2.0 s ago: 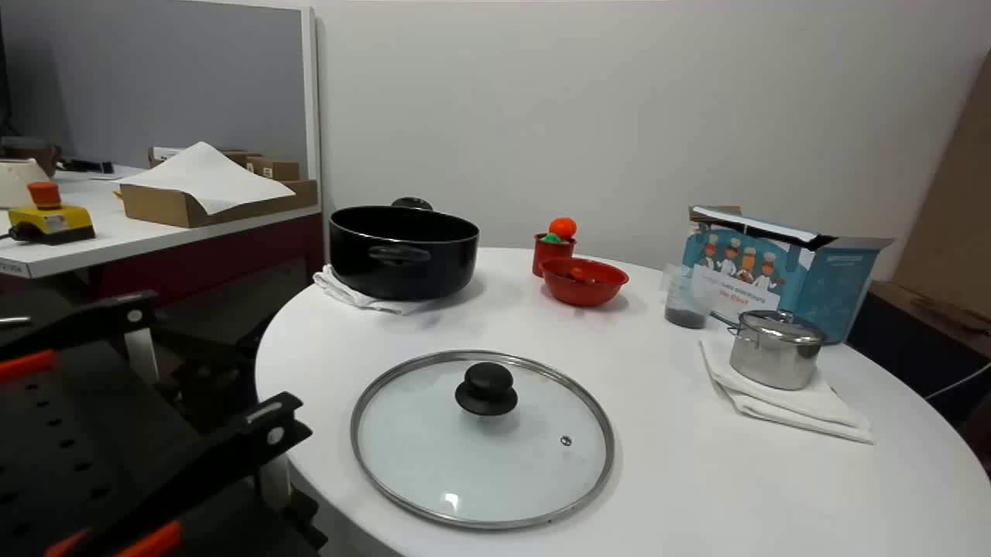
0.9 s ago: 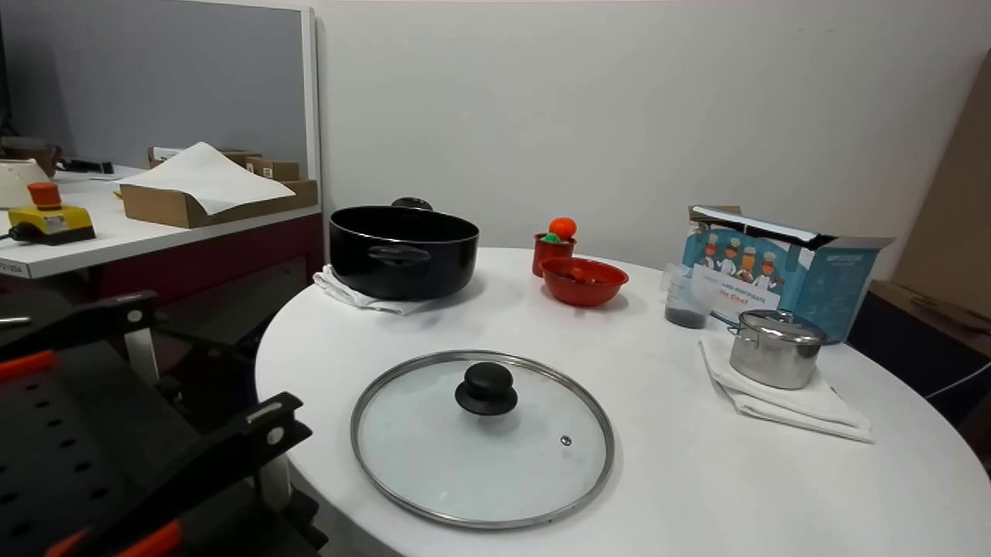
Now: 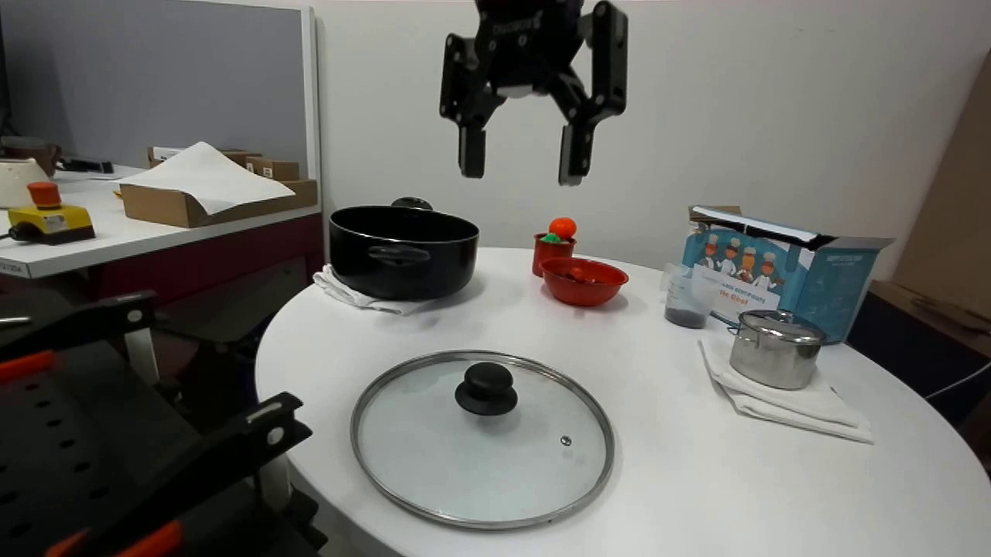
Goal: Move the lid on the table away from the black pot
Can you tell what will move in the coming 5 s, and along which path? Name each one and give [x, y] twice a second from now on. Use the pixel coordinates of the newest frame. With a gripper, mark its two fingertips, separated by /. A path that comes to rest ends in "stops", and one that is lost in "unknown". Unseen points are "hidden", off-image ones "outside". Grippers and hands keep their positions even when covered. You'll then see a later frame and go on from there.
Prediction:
glass lid with black knob: [482, 438] [482, 438] [482, 438] [482, 438] [486, 440] [490, 442] [506, 431] [579, 339] [611, 246] [618, 249] [626, 252]
gripper: [569, 185]/[479, 180] [518, 264]/[440, 249] [527, 320]/[452, 299] [542, 369]/[467, 342] [541, 389]/[467, 362] [521, 402]/[475, 385] [525, 398]/[485, 384] [605, 301]/[564, 293] [630, 211]/[592, 208] [634, 191]/[598, 190] [646, 229]/[612, 226]

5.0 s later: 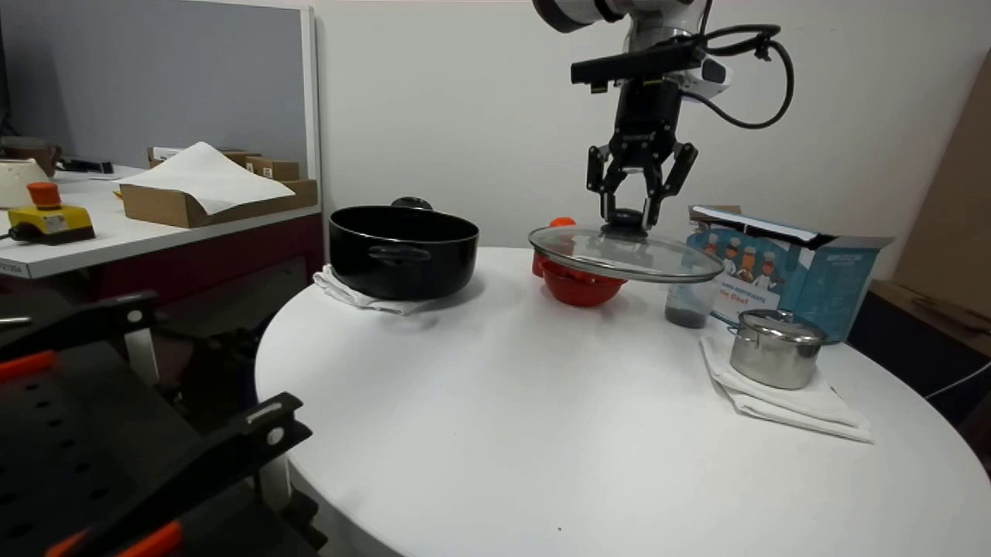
glass lid with black knob: [626, 252] [656, 254] [686, 256] [725, 253] [780, 240] [812, 306] [824, 403] [824, 455] [808, 479] [785, 486] [765, 480]
gripper: [646, 229]/[612, 226] [667, 240]/[633, 238] [708, 226]/[669, 225] [739, 228]/[693, 229] [798, 193]/[739, 197] [833, 251]/[761, 248] [855, 352]/[772, 334] [848, 401]/[771, 378] [819, 439]/[752, 415] [803, 446]/[741, 423] [780, 442]/[722, 420]

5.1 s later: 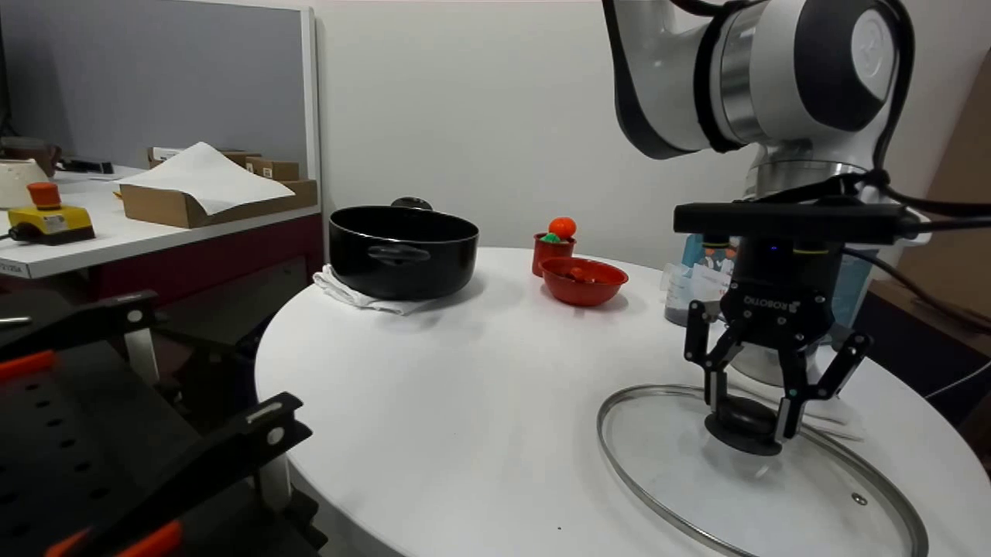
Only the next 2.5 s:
gripper: [778, 441]/[720, 420] [781, 447]/[722, 426] [809, 464]/[704, 424] [826, 300]/[720, 284] [733, 143]/[649, 147] unknown

